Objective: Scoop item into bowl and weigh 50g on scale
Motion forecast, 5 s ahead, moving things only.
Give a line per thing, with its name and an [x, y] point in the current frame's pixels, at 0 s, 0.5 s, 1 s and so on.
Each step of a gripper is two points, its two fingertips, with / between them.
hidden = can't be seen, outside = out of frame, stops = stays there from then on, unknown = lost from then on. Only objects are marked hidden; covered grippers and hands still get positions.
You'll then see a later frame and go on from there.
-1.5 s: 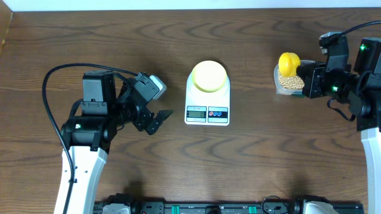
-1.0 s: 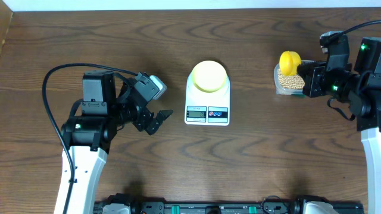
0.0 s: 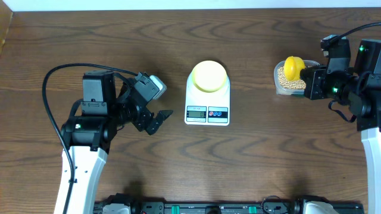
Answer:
yellow scoop: [297, 70] [300, 70] [307, 63] [315, 53] [320, 56] [321, 59] [317, 59] [309, 59] [304, 62] [307, 61] [310, 65]
robot's right gripper: [302, 73]/[302, 73] [303, 72]/[303, 72] [315, 59]/[315, 59] [321, 50]/[321, 50] [324, 49]/[324, 49] [324, 57]/[324, 57] [320, 54]/[320, 54] [310, 55]/[310, 55] [306, 57]/[306, 57] [308, 56]/[308, 56] [312, 59]/[312, 59]

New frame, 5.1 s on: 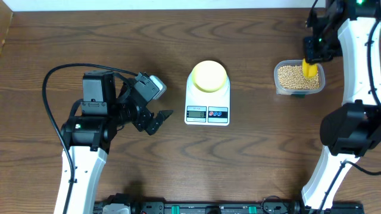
yellow scoop: [310, 66] [312, 70] [314, 74] [309, 75] [305, 76] [306, 75] [316, 75] [320, 73] [314, 66] [286, 60] [249, 58]
robot's right gripper: [310, 63]/[310, 63] [310, 66]/[310, 66] [313, 70]/[313, 70] [299, 75]/[299, 75] [300, 76]/[300, 76] [312, 73]/[312, 73] [329, 74]/[329, 74] [333, 73]/[333, 73] [331, 67]/[331, 67] [298, 60]/[298, 60] [260, 56]/[260, 56]

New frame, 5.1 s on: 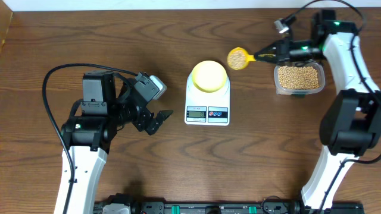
yellow scoop: [242, 58] [218, 66] [214, 73] [210, 75] [211, 73] [210, 70] [211, 67] [212, 63] [214, 59] [253, 62] [293, 65]
robot's right gripper: [253, 56]/[253, 56] [229, 64]/[229, 64] [226, 69]/[226, 69] [215, 71]/[215, 71] [217, 71]/[217, 71] [217, 67]/[217, 67] [216, 69]/[216, 69] [215, 63]/[215, 63] [220, 57]/[220, 57] [276, 33]/[276, 33] [316, 54]/[316, 54]

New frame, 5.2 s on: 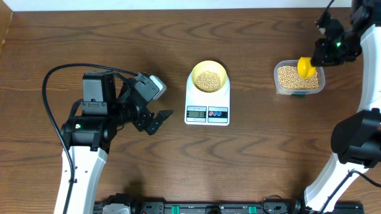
yellow scoop: [308, 67] [304, 70] [300, 74] [301, 75] [309, 75] [317, 70] [311, 62] [288, 56] [250, 54] [223, 62] [219, 67]
robot's right gripper: [312, 64]/[312, 64] [312, 71]/[312, 71] [301, 72]/[301, 72] [304, 72]/[304, 72] [321, 73]/[321, 73] [332, 70]/[332, 70] [329, 63]/[329, 63] [302, 55]/[302, 55] [261, 52]/[261, 52] [229, 62]/[229, 62] [220, 67]/[220, 67]

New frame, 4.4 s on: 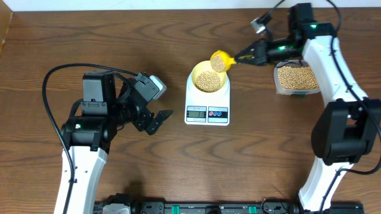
yellow scoop: [224, 61] [220, 66] [216, 70] [215, 71] [214, 69] [214, 66] [214, 64] [214, 63] [238, 49] [259, 37] [242, 45]
robot's right gripper: [235, 59]/[235, 59] [222, 67]/[222, 67] [224, 68]/[224, 68] [220, 70]/[220, 70] [217, 70]/[217, 70] [219, 65]/[219, 65] [216, 66]/[216, 66] [217, 64]/[217, 64] [235, 46]/[235, 46] [280, 34]/[280, 34] [266, 28]/[266, 28]

